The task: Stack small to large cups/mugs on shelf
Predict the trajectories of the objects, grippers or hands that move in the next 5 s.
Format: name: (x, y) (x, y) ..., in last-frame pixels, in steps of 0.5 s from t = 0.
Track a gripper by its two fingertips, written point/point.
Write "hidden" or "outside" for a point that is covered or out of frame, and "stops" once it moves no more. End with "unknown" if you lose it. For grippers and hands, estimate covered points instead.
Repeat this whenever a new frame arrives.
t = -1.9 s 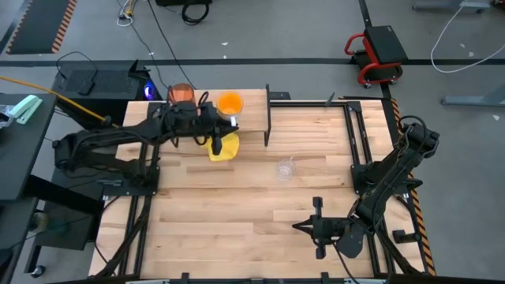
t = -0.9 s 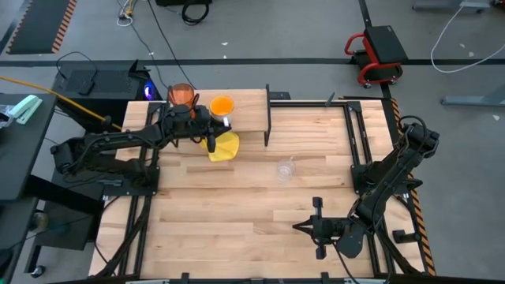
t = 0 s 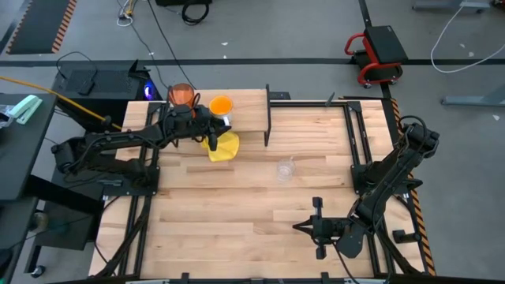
robot's left gripper: (229, 123)/(231, 127) (229, 124)/(231, 128) (225, 123)/(228, 129) (223, 129)/(226, 135) (218, 141)/(222, 146) (213, 168)/(216, 173) (210, 175)/(212, 181) stops
robot's right gripper: (293, 227)/(293, 226) (293, 227)/(293, 226) (294, 227)/(294, 226) (294, 227)/(294, 226) (292, 226)/(292, 225) (259, 190)/(259, 189) (240, 138)/(240, 138) (230, 125)/(230, 125) stops

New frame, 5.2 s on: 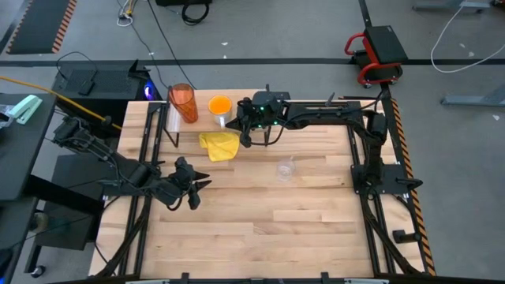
small clear cup: (286, 170) (286, 170) (286, 170) (286, 170) (286, 170) (286, 170) (286, 170) (286, 170) (276, 174) (270, 176) (270, 176)
robot's right gripper: (226, 126)/(226, 126) (225, 124)/(225, 124) (224, 125)/(224, 125) (236, 125)/(237, 123) (282, 140)/(282, 137) (303, 173)/(304, 170) (303, 159)/(304, 159) (296, 161)/(296, 161) (286, 174)/(286, 173) (280, 188)/(280, 188) (287, 169)/(288, 169)

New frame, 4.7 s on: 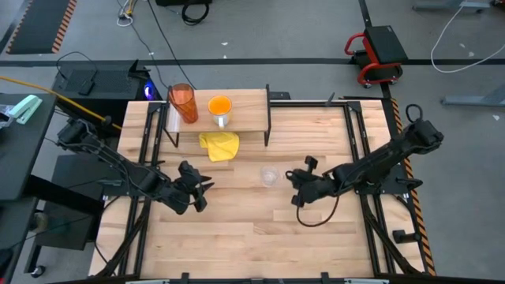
robot's left gripper: (212, 178)/(214, 183) (212, 178)/(215, 183) (213, 178)/(215, 183) (226, 188)/(228, 192) (244, 191)/(246, 196) (254, 190)/(255, 195) (262, 193)/(263, 198) (262, 189)/(263, 193) (262, 187)/(264, 192) stops
robot's right gripper: (288, 178)/(288, 178) (282, 174)/(282, 174) (274, 184)/(274, 183) (270, 184)/(270, 184) (268, 183)/(268, 183) (268, 184)/(268, 184) stops

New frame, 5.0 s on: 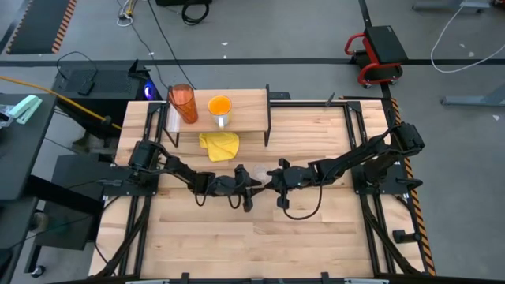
small clear cup: (261, 174) (261, 174) (260, 176) (260, 177) (259, 164) (258, 151) (257, 137) (254, 121) (252, 117) stops
robot's left gripper: (263, 185)/(264, 189) (264, 186)/(264, 188) (264, 187)/(264, 187) (264, 191)/(264, 191) (266, 190)/(266, 190) (264, 170)/(264, 170) (260, 147)/(260, 148) (256, 130)/(256, 131) stops
robot's right gripper: (265, 186)/(265, 186) (265, 186)/(265, 186) (267, 188)/(267, 188) (279, 200)/(279, 200) (282, 200)/(282, 200) (284, 203)/(284, 202) stops

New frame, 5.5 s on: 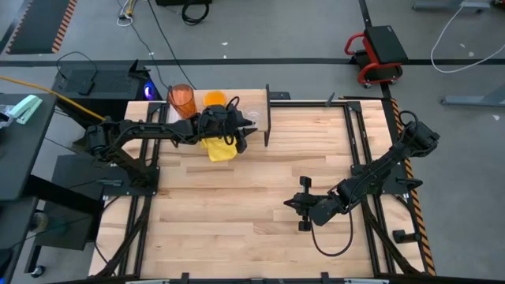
robot's left gripper: (255, 124)/(257, 129) (255, 124)/(258, 131) (253, 122)/(257, 129) (250, 120)/(254, 126) (249, 123)/(254, 129) (250, 128)/(255, 134) (249, 141)/(254, 148) (231, 176)/(234, 182) (214, 172)/(218, 176) stops
robot's right gripper: (285, 203)/(285, 203) (285, 203)/(285, 203) (285, 203)/(285, 203) (285, 203)/(285, 203) (285, 203)/(285, 203) (285, 203)/(285, 203) (285, 203)/(285, 203) (281, 200)/(281, 199) (269, 142)/(269, 142) (268, 119)/(268, 118) (264, 114)/(264, 114)

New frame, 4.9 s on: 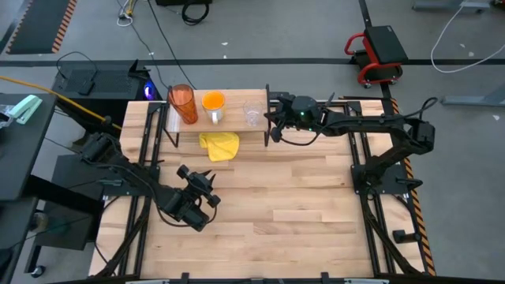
small clear cup: (252, 113) (252, 113) (239, 111) stops
robot's left gripper: (212, 170)/(215, 174) (212, 171)/(215, 173) (212, 171)/(215, 173) (213, 170)/(215, 172) (213, 170)/(215, 172) (213, 172)/(216, 175) (217, 183)/(219, 186) (207, 212)/(206, 218) (161, 255)/(156, 259) (150, 240)/(145, 244) (141, 215)/(135, 218)
robot's right gripper: (264, 115)/(264, 115) (262, 112)/(262, 112) (254, 113)/(254, 113) (261, 118)/(261, 118) (292, 141)/(292, 141) (303, 182)/(303, 181) (310, 220)/(309, 219) (327, 211)/(326, 210) (325, 212)/(325, 211) (347, 213)/(346, 212) (369, 194)/(368, 193)

